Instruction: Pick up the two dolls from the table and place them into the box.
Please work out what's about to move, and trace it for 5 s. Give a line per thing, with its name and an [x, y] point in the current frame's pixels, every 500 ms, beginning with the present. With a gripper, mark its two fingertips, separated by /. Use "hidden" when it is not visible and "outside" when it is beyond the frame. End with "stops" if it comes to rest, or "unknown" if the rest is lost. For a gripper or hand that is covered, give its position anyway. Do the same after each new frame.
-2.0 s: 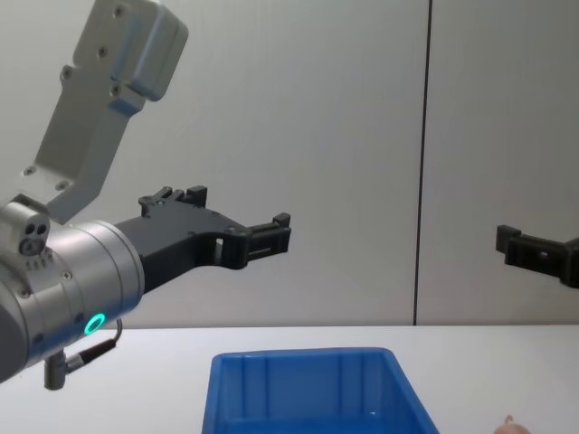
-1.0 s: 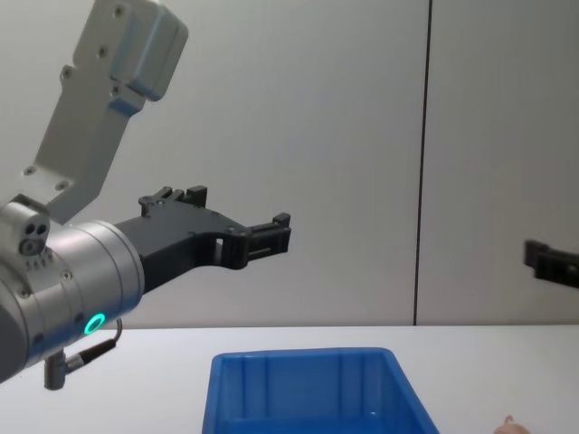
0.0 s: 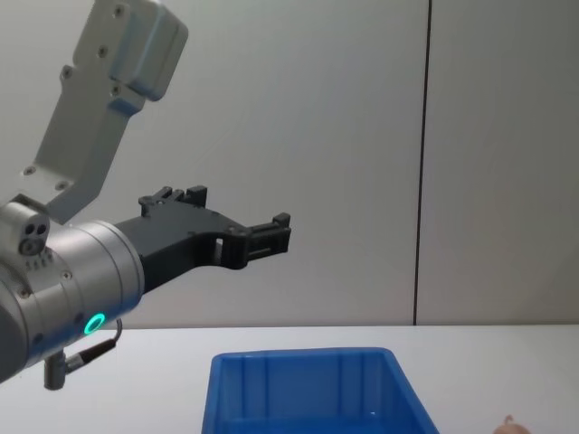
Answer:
brown toy lion: hidden hidden hidden [577, 387] [563, 312] [483, 279] [401, 294] hidden hidden hidden hidden
right gripper: outside outside outside outside [559, 343]/[577, 325] [480, 311]/[516, 294] [390, 338]/[430, 312] [361, 374]/[412, 332] [432, 386]/[489, 345] [489, 395]/[550, 355] outside

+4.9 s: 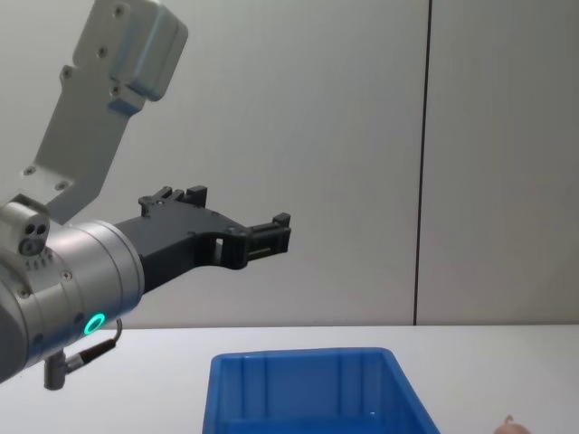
pink toy pig: [512, 430] [512, 430] [513, 427] [475, 397] [412, 352] [348, 306] [357, 386] hidden hidden hidden hidden
left gripper: [199, 194]/[284, 222] [199, 194]/[284, 222] [199, 194]/[284, 222] [199, 194]/[284, 222] [199, 194]/[284, 222] [199, 194]/[284, 222] [199, 194]/[284, 222] [199, 194]/[284, 222] [199, 194]/[284, 222] [177, 205]/[262, 233] [91, 276]/[185, 304]
right gripper: outside outside outside outside outside [352, 317]/[375, 298] [325, 334]/[370, 301] [361, 347]/[417, 308] [445, 355]/[501, 316] [491, 363]/[547, 324] [505, 365]/[560, 326]

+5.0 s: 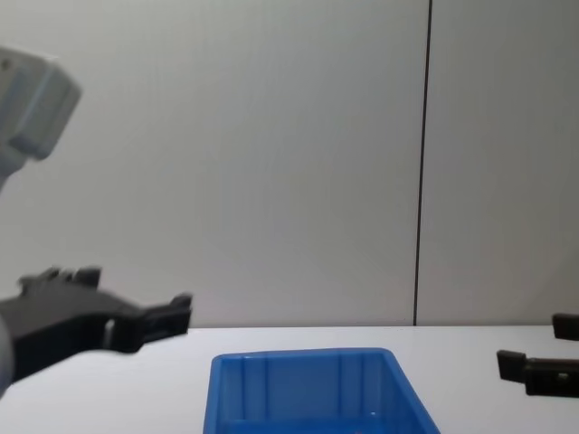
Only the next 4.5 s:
small blue toy: hidden hidden hidden hidden hidden hidden hidden [151, 358] [231, 336] [260, 415]
left gripper: [91, 276]/[185, 304] [42, 371]/[138, 398] [40, 431]/[136, 432] outside outside outside outside [128, 357]/[175, 369] [209, 292]/[265, 309] [245, 261]/[321, 288]

